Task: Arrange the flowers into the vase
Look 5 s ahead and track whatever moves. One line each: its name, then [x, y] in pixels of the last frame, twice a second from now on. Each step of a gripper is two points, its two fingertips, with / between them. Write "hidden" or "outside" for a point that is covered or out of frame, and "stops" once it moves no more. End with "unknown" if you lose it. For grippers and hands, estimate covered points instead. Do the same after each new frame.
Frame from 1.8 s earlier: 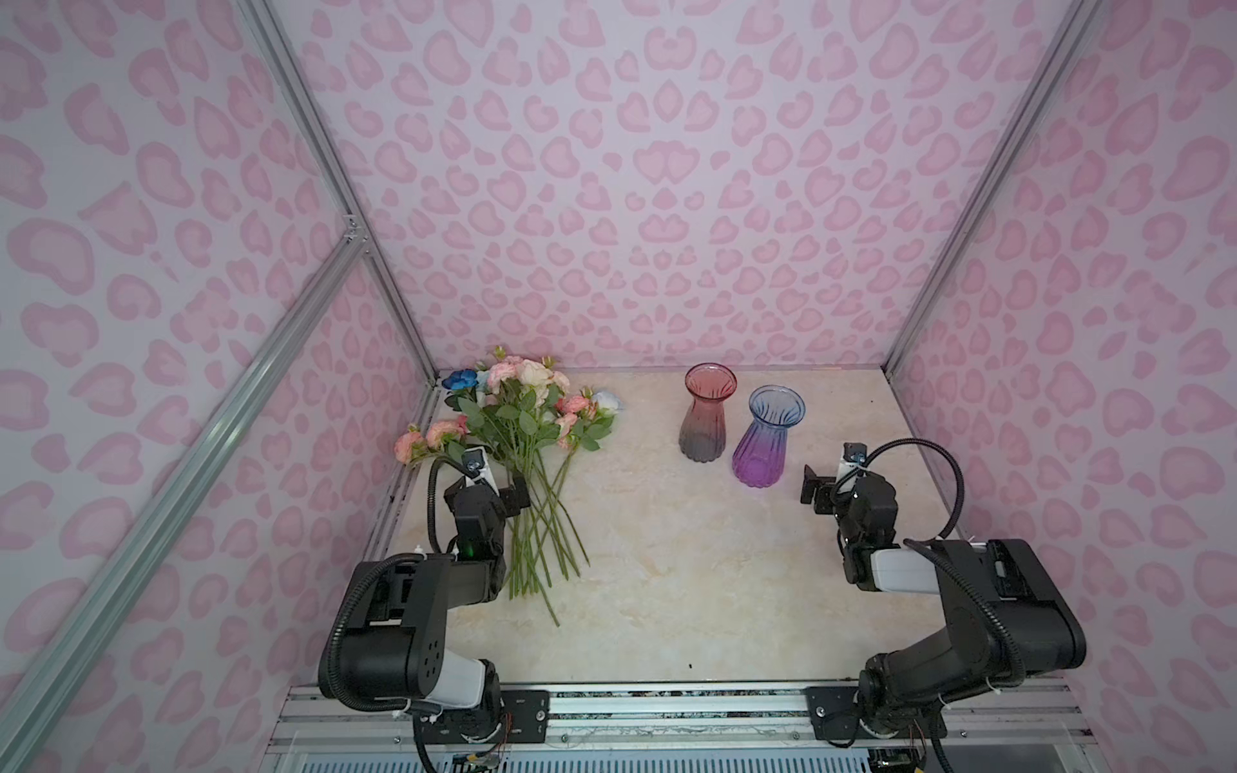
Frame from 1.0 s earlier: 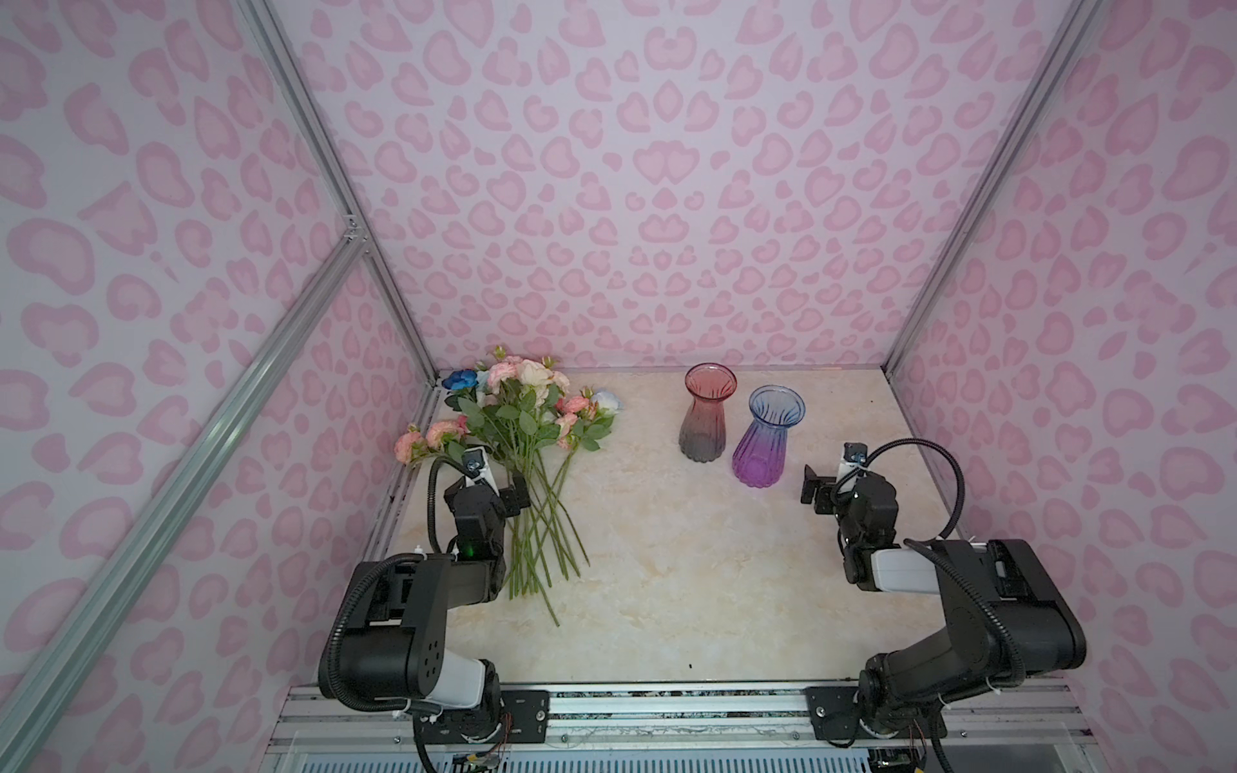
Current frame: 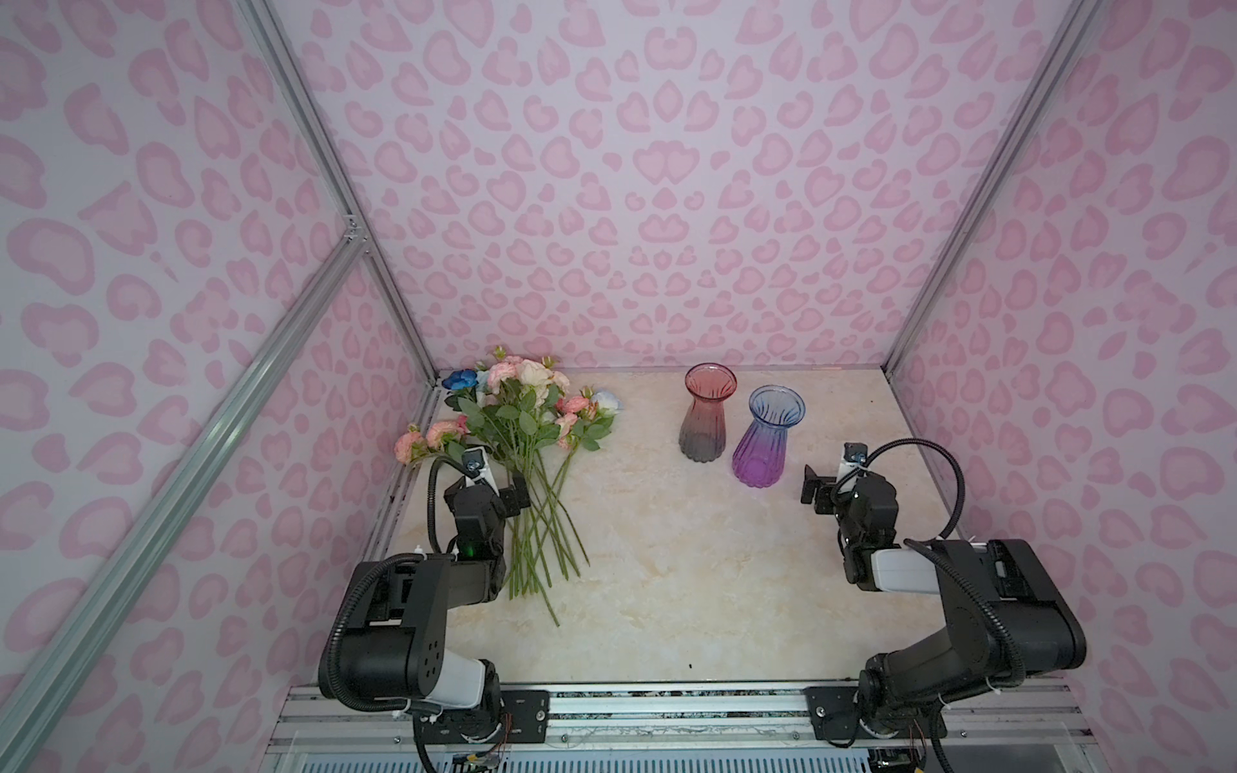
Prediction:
blue-purple glass vase: [767, 435] [767, 435] [767, 435] [767, 435] [767, 435] [767, 435] [767, 435] [763, 431] [773, 443] [756, 474] [721, 505]
robot's left gripper: [467, 478]/[515, 469] [460, 440]/[511, 433] [417, 444]/[470, 418] [475, 482]/[511, 457] [492, 508]/[528, 482] [500, 525]/[535, 500] [502, 532]/[537, 506] [501, 533]/[535, 507] [499, 530]/[533, 504] [501, 515]/[532, 492] [523, 508]/[552, 490]
robot's right gripper: [808, 468]/[857, 469] [812, 434]/[865, 435] [867, 408]/[904, 423] [840, 426]/[879, 441] [819, 385]/[843, 396] [790, 398]/[811, 406] [790, 406]/[807, 411] [787, 407]/[791, 408] [791, 414]/[794, 416] [781, 450]/[785, 451] [735, 490]/[738, 491]

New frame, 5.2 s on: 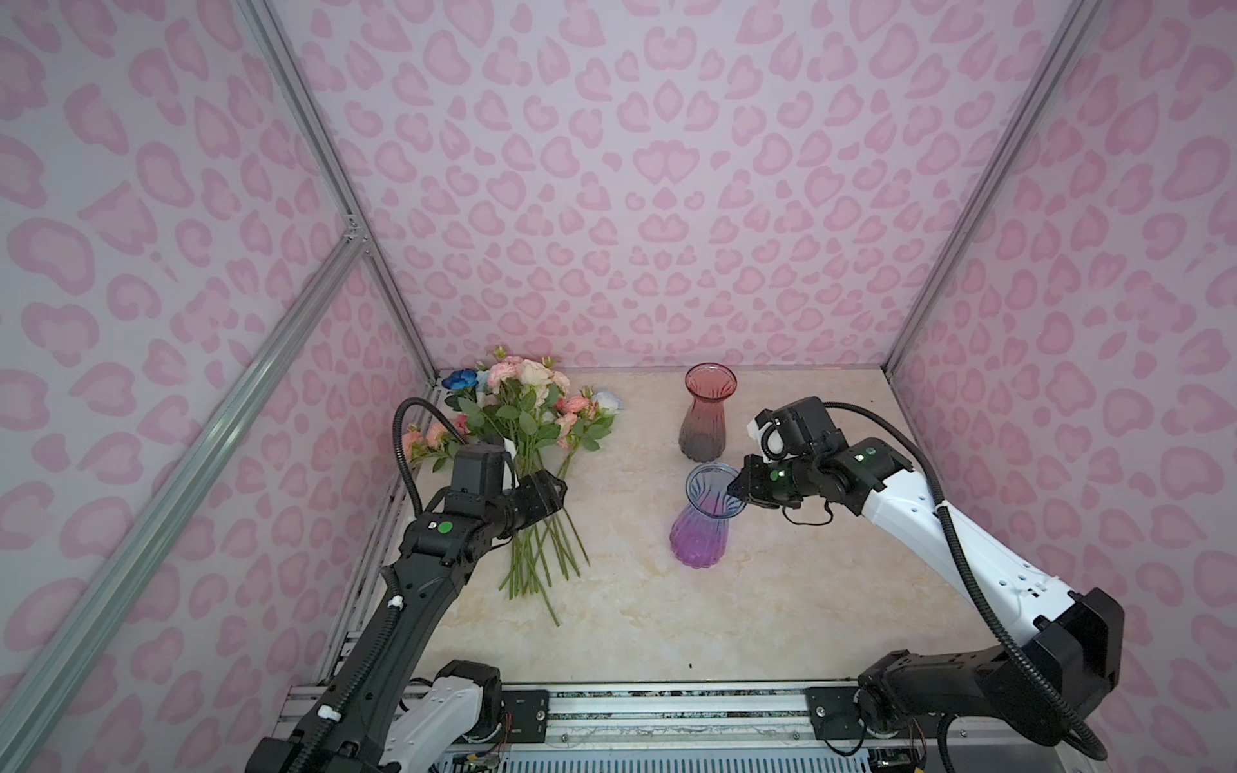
robot's left gripper: [535, 502]/[564, 486] [531, 491]/[563, 476] [521, 482]/[539, 475] [505, 475]/[514, 472] [512, 472]/[522, 468] [511, 457]/[513, 456] [519, 457]/[525, 455] [519, 463]/[527, 460] [517, 468]/[524, 465] [517, 452]/[520, 451] [515, 443]/[521, 441]
robot's right gripper: [728, 491]/[732, 491] [722, 471]/[735, 473] [755, 467]/[770, 467] [780, 479]/[800, 481] stops

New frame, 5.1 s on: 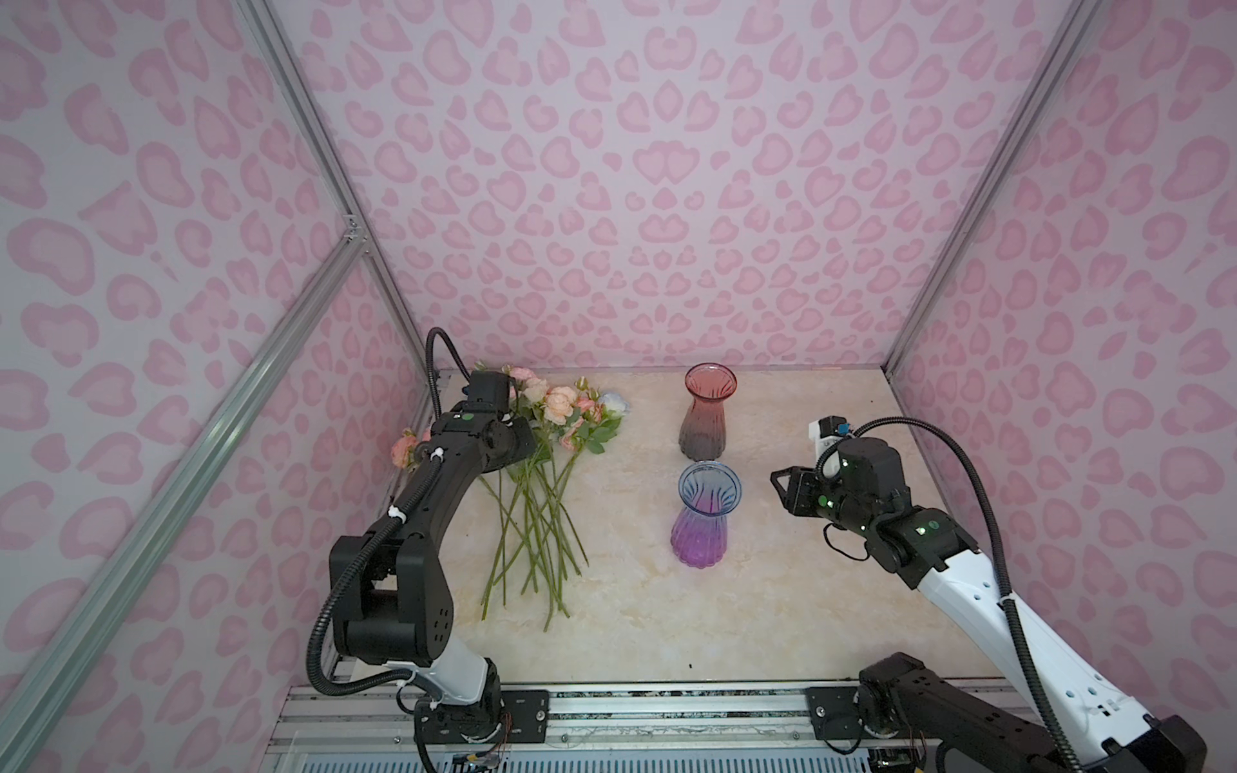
dark blue rose: [508, 456] [516, 460] [518, 459] [515, 449] [513, 418] [533, 395] [560, 400] [570, 401] [569, 404] [576, 403] [582, 407]
pink two-bloom flower with bud: [516, 462] [520, 466] [520, 458] [519, 447] [519, 414] [538, 380] [562, 383] [574, 381] [575, 379] [582, 379] [587, 383]
robot's left gripper: [516, 449]/[522, 447] [517, 464]/[527, 461] [520, 461]/[524, 459] [517, 449]/[520, 448] [517, 424]/[520, 424] [541, 392]/[543, 392] [577, 397]/[579, 396] [584, 399]/[586, 399] [583, 409]/[590, 408] [591, 425]/[598, 424] [594, 428]/[594, 428]
robot's right gripper: [772, 476]/[790, 478] [772, 478]/[790, 479] [772, 478]/[791, 480] [768, 474]/[786, 477] [770, 471]/[788, 473] [768, 467]/[787, 468] [626, 459]/[646, 445] [583, 452]/[586, 451] [585, 447]/[586, 447] stops

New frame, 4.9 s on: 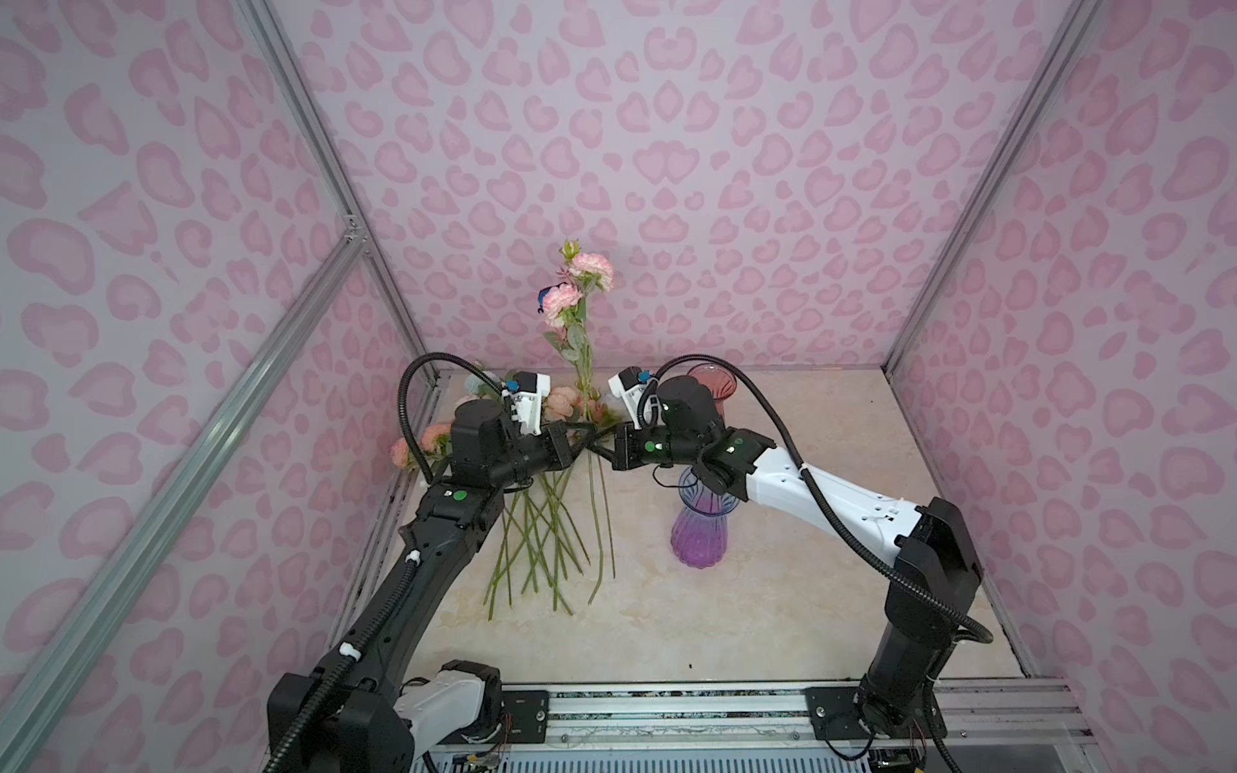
dark blue rose: [580, 408] [589, 395] [590, 382] [588, 388] [601, 384] [637, 364] [682, 336] [732, 337] [761, 322] [758, 296] [692, 390]
pink two-bloom flower with bud: [586, 383] [595, 371] [596, 357] [591, 366] [571, 362] [542, 372] [519, 415] [520, 440] stops
robot's left gripper: [596, 429]/[596, 428] [570, 448]/[587, 444] [577, 496]/[596, 493] [594, 480]/[600, 479] [596, 476]/[597, 476] [566, 436]/[568, 436] [538, 452]/[539, 451] [524, 472]/[540, 464] [507, 471]/[549, 451] [508, 482]/[550, 464] [506, 494]/[550, 477]
robot's right gripper: [587, 442]/[588, 442] [595, 442]/[596, 442] [590, 426]/[591, 426] [591, 431]/[592, 430] [594, 426]/[595, 426] [627, 415]/[628, 415] [667, 383]/[668, 383] [718, 403]/[720, 403] [747, 390]/[748, 390] [737, 369]/[739, 368] [691, 451]/[692, 450]

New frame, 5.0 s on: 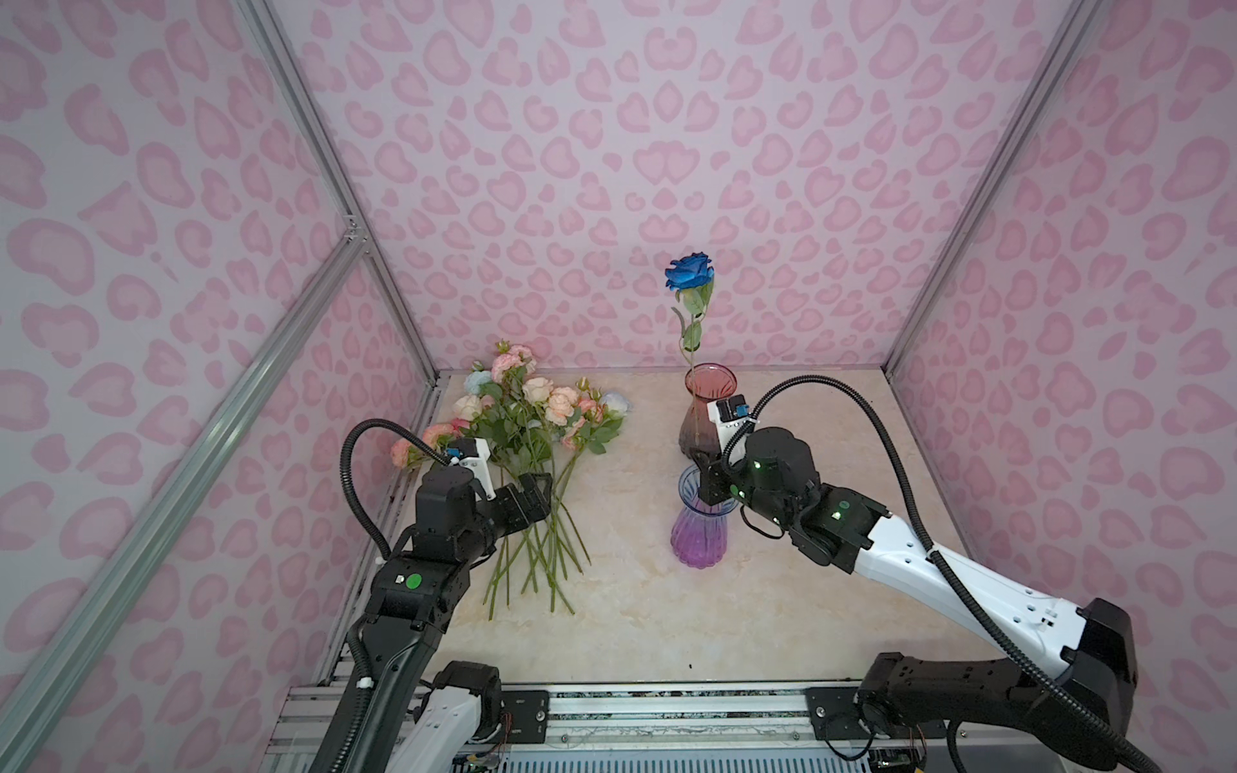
pink two-bloom flower with bud: [526, 444] [526, 444] [526, 444] [526, 444] [526, 444] [526, 445] [525, 439] [523, 389] [540, 289] [603, 226] [677, 215]
robot's left gripper: [506, 494]/[550, 477] [509, 497]/[552, 479] [496, 482]/[541, 462] [481, 493]/[522, 465] [506, 471]/[532, 456] [532, 467]/[544, 463] [540, 475]/[541, 475] [533, 446]/[534, 446] [559, 412]/[561, 412] [606, 397]/[608, 398] [652, 394]/[654, 395]
robot's right gripper: [691, 451]/[692, 450] [702, 456]/[715, 452] [759, 467]/[783, 461] [797, 477]/[827, 479] [779, 483]/[801, 484] [781, 476]/[800, 479] stops

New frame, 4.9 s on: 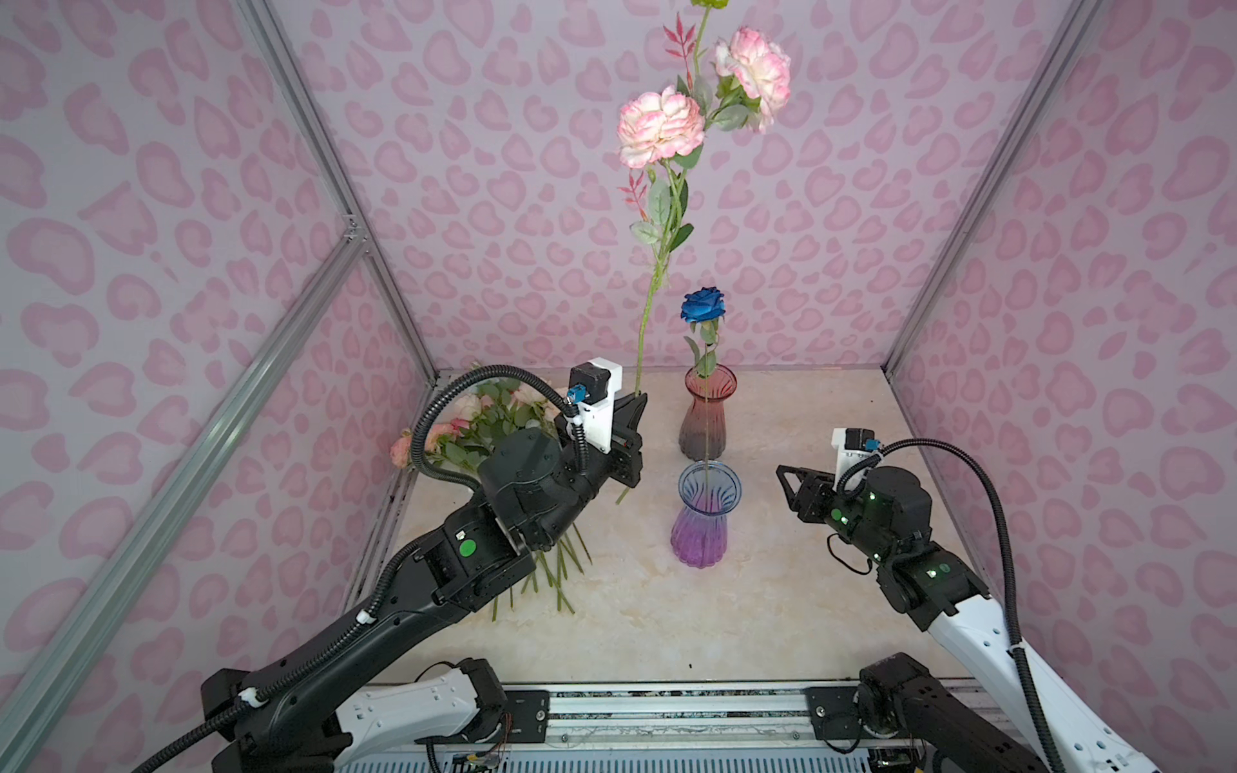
pink two-bloom flower with bud: [673, 209] [688, 232] [703, 255] [733, 352] [750, 367] stops
pale pink rose: [504, 477] [504, 477] [504, 477] [504, 477] [504, 477] [504, 477] [504, 477] [504, 477] [504, 473] [511, 450] [541, 408]
robot's left gripper: [641, 394]/[644, 395] [684, 385]/[686, 386] [727, 395]/[729, 396] [715, 444]/[726, 448] [683, 457]/[698, 462] [510, 481]/[549, 467] [483, 489]/[505, 473] [500, 486]/[514, 477] [504, 478]/[505, 477] [495, 463]/[496, 462] [527, 434]/[528, 434]

